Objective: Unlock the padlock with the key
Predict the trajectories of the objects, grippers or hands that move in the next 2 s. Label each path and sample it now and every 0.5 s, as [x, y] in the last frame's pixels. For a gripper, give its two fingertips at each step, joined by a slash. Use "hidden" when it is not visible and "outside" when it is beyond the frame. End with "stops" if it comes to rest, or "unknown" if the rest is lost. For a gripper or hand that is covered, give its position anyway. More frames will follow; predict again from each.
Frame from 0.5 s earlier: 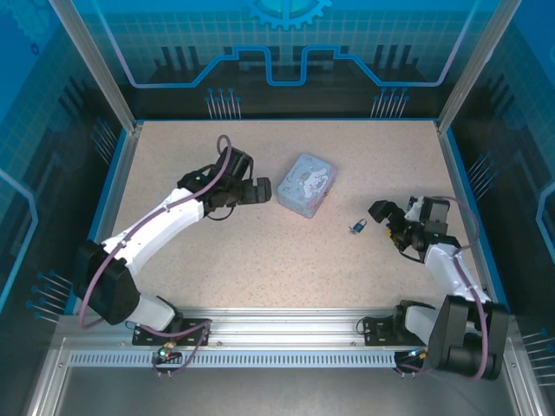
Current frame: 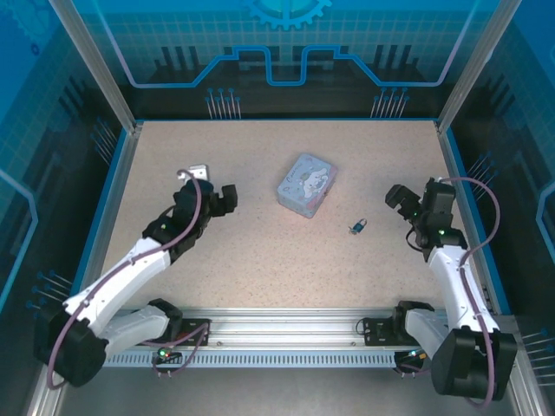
robot's left gripper: [194, 192]/[227, 188] [157, 198]/[189, 190] [171, 200]/[201, 196] [177, 196]/[206, 194] [179, 195]/[208, 194]
robot's right gripper: [396, 193]/[421, 210] [384, 195]/[415, 202] [373, 195]/[404, 197] [364, 194]/[394, 193] [364, 194]/[393, 193]

